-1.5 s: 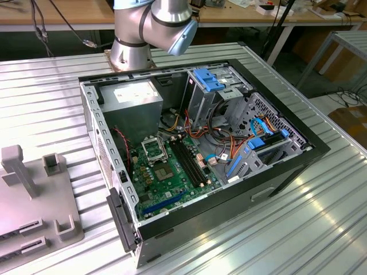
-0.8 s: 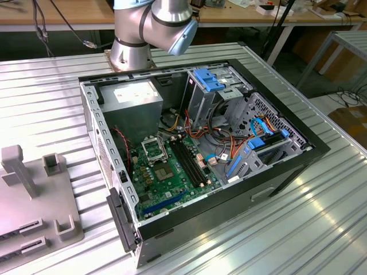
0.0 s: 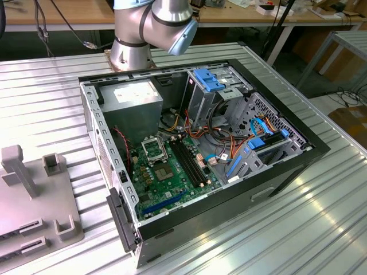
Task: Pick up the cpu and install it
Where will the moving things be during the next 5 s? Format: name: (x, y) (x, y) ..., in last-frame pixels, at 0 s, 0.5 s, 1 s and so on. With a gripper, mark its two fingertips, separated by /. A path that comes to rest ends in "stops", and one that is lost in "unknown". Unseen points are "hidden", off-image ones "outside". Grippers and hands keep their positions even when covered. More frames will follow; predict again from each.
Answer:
gripper: outside outside outside outside outside outside outside outside (3, 131)/outside (6, 130)/outside (10, 130)/outside

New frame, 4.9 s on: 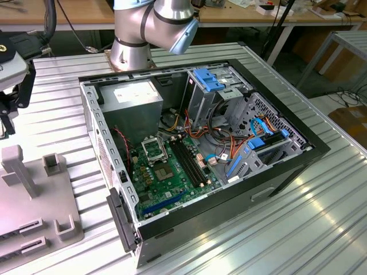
silver square CPU: (0, 132) (0, 131) (0, 130) (0, 129) (4, 129) (8, 128) (12, 127) (16, 127) (20, 126) (24, 125) (28, 124)
gripper: (9, 130)/outside (13, 129)/outside (17, 129)/outside (20, 128)/outside (23, 127)/outside (27, 127)/outside (30, 126)/outside (34, 125)/(1, 132) (38, 125)/(6, 131) (42, 124)/(11, 130) (46, 123)/(15, 129)

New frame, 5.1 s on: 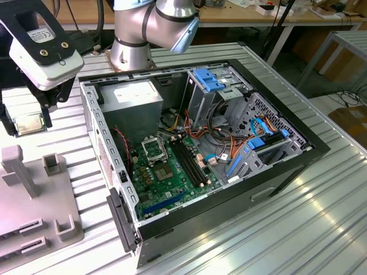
silver square CPU: (29, 124) (33, 124) (36, 123) (40, 122) (44, 122) (47, 121) (49, 120) (52, 120) (55, 120) (58, 119) (61, 119)
gripper: (47, 123)/(16, 129) (50, 122)/(19, 128) (53, 122)/(23, 128) (58, 121)/(27, 127) (60, 121)/(30, 127) (63, 120)/(34, 126) (66, 120)/(36, 125) (69, 119)/(40, 125) (71, 119)/(42, 124) (73, 119)/(44, 124) (76, 118)/(48, 123)

